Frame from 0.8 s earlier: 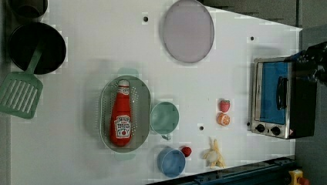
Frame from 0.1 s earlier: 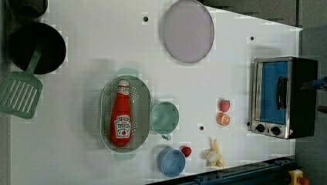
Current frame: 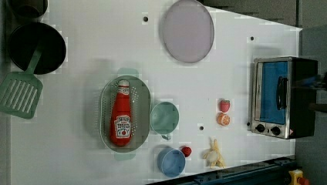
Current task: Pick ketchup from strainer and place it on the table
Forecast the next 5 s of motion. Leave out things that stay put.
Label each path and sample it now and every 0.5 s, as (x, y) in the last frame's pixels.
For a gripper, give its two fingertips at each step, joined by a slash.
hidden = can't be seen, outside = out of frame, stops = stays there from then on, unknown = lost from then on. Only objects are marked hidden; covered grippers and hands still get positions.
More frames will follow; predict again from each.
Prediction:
red ketchup bottle: (122, 115) (122, 115) (122, 115) (122, 115) (122, 114) (122, 111) (122, 110) (126, 113) (148, 107) (190, 92) (235, 77)
black robot gripper: (292, 86)/(310, 106) (211, 111)/(221, 122) (146, 128)/(152, 135) (120, 133)/(126, 139) (116, 132)/(124, 136) (113, 126)/(122, 130) (111, 122)/(121, 125) (112, 126)/(122, 130) (133, 120)/(142, 124) (178, 101)/(189, 108) (225, 80)/(239, 90)

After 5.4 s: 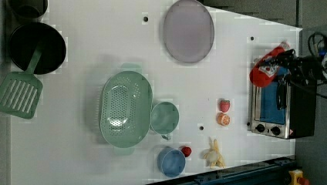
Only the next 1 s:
red ketchup bottle: (268, 66) (246, 84) (220, 92)
black robot gripper: (260, 64)/(276, 78) (238, 83)/(251, 95) (214, 91)/(226, 103)

